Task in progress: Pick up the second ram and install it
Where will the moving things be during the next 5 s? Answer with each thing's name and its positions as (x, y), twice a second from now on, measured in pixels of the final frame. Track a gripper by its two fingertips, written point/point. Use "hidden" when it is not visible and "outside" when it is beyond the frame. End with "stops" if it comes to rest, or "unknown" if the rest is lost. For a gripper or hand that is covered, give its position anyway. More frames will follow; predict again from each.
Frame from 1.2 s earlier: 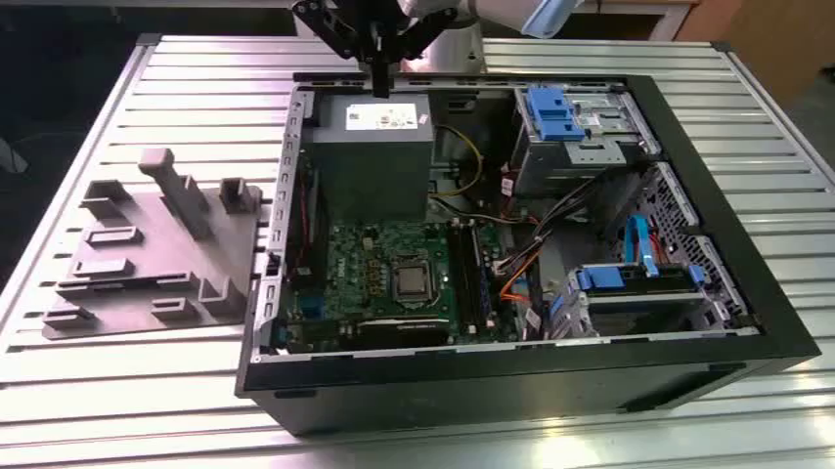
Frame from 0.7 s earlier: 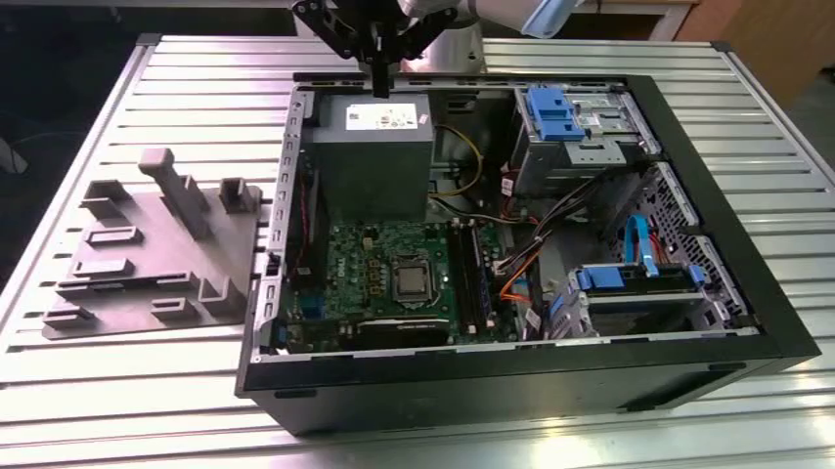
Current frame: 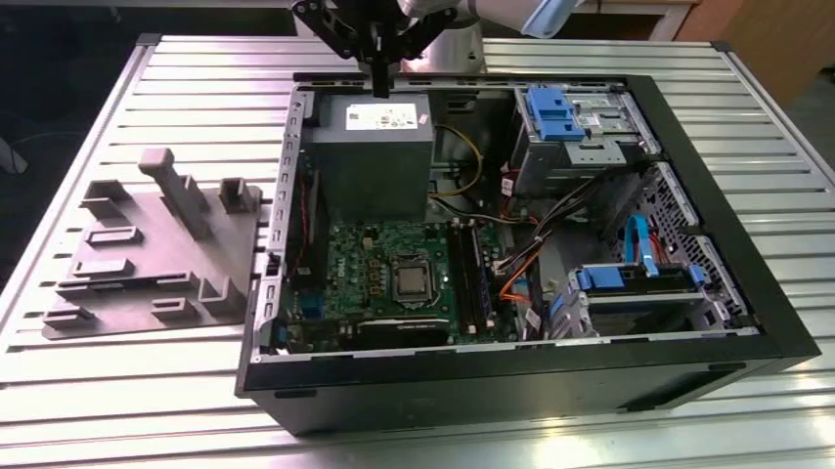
black two-finger robot gripper: (377, 96)/(385, 96) (368, 97)/(376, 97) (360, 98)/(368, 98) (352, 99)/(360, 99) (339, 100)/(346, 100) (323, 102)/(331, 102) (309, 104)/(316, 104) (294, 107)/(302, 107) (279, 109)/(287, 109) (265, 112)/(273, 112) (253, 119)/(261, 119)

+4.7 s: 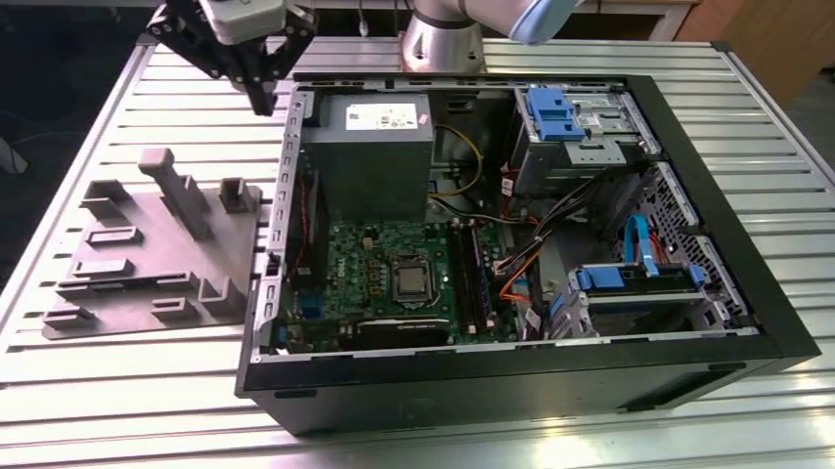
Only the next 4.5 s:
black two-finger robot gripper: (260, 115)/(267, 115) (248, 122)/(256, 122) (235, 128)/(243, 128) (219, 134)/(227, 134) (202, 140)/(211, 140) (186, 145)/(194, 145) (171, 152)/(179, 152) (162, 162)/(170, 162) (153, 173)/(161, 173) (142, 182)/(151, 182)

